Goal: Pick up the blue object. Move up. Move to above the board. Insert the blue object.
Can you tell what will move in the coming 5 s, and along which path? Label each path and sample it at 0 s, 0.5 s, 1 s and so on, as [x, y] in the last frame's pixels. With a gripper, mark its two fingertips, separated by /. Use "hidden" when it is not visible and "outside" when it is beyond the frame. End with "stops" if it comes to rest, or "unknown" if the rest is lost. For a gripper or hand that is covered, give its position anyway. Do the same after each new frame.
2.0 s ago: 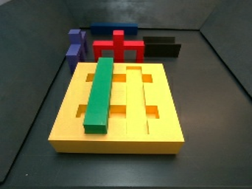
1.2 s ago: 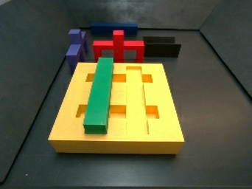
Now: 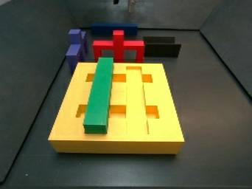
blue rectangular bar: [114, 29] [114, 29] [114, 29] [114, 29] [114, 29] [114, 29] [114, 29] [114, 29] [114, 29] [115, 28] [114, 22]
robot gripper: [131, 12]/[116, 4] [125, 18]/[116, 9] [122, 22]/[117, 13] [118, 23]/[117, 15] [116, 26]/[116, 18] [113, 31]/[113, 23] [112, 34]/[112, 26] [112, 33]/[112, 26] [112, 32]/[113, 27] [112, 30]/[113, 26] [112, 24]/[112, 21]

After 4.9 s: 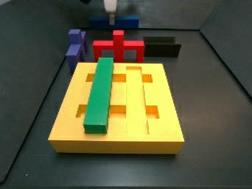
blue rectangular bar: [114, 22] hidden hidden hidden hidden hidden hidden hidden [145, 17] [145, 35] [144, 65]
robot gripper: [112, 24]/[112, 21] outside outside outside outside outside outside outside [158, 12]/[129, 12] [157, 30]/[129, 31] [155, 61]/[130, 63]

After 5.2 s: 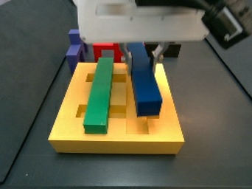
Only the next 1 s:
blue rectangular bar: [144, 77] [147, 90] [141, 94]
robot gripper: [154, 73]/[130, 75] [156, 86]/[134, 88] [151, 90]/[129, 91]

